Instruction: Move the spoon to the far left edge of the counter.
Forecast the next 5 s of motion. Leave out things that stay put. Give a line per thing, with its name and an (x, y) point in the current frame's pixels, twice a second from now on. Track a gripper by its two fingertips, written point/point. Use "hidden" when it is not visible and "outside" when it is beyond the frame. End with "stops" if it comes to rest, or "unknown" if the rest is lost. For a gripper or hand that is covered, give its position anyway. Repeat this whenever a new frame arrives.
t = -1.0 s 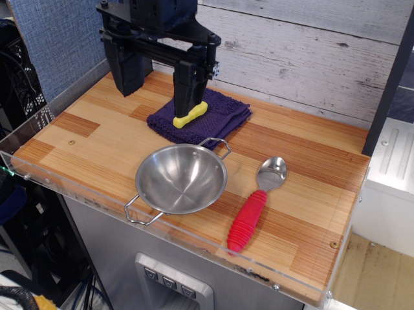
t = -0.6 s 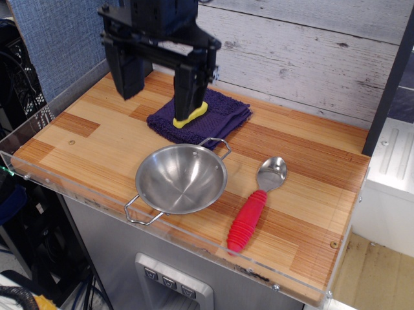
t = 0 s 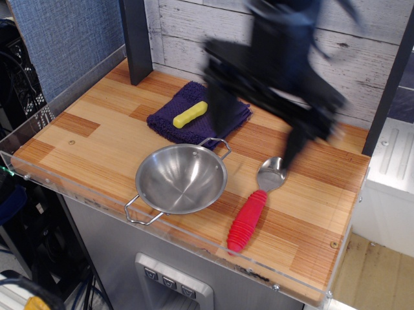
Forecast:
spoon with red handle: (257, 204) (257, 204) (257, 204) (257, 204) (257, 204) (257, 204) (257, 204) (256, 189) (224, 117) (116, 61) (83, 77)
black robot gripper: (219, 132)/(285, 167) (235, 183)/(288, 217) (211, 192)/(261, 219) (208, 199)/(256, 227) (219, 206)/(266, 237) (222, 213)/(265, 242) (234, 215)/(268, 236) (238, 199)/(261, 214) (206, 125)/(232, 139) (97, 70)/(123, 80) (63, 87)/(86, 95)

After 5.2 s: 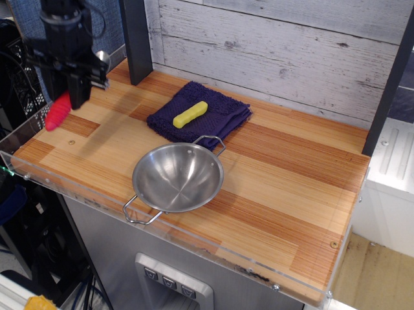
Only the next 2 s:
spoon with red handle: (77, 90) (86, 119) (90, 126) (92, 129) (92, 129)
black robot gripper: (57, 100)/(79, 108) (68, 128)/(89, 135) (68, 134)/(99, 140) (75, 99)/(117, 107) (91, 37)/(137, 45)

